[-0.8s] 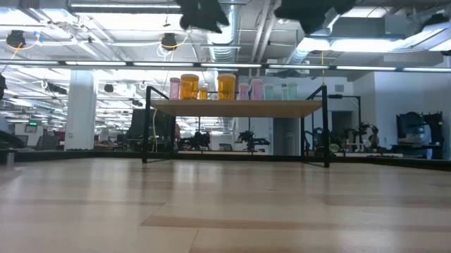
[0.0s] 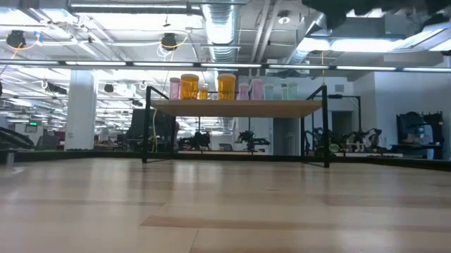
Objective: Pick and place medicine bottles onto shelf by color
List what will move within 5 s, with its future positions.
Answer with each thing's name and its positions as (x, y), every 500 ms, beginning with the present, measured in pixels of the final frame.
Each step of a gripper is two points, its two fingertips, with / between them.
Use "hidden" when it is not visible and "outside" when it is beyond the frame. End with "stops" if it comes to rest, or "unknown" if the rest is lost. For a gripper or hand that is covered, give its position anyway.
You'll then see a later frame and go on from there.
robot's left gripper: outside outside (103, 3)/(103, 3) (105, 39)/(105, 39) (103, 45)/(103, 45) stops
robot's right gripper: outside (325, 19)/(320, 25) (335, 37)/(335, 37) (346, 40)/(345, 40) (343, 53)/(343, 53) (345, 86)/(344, 87) (354, 111)/(352, 111) stops

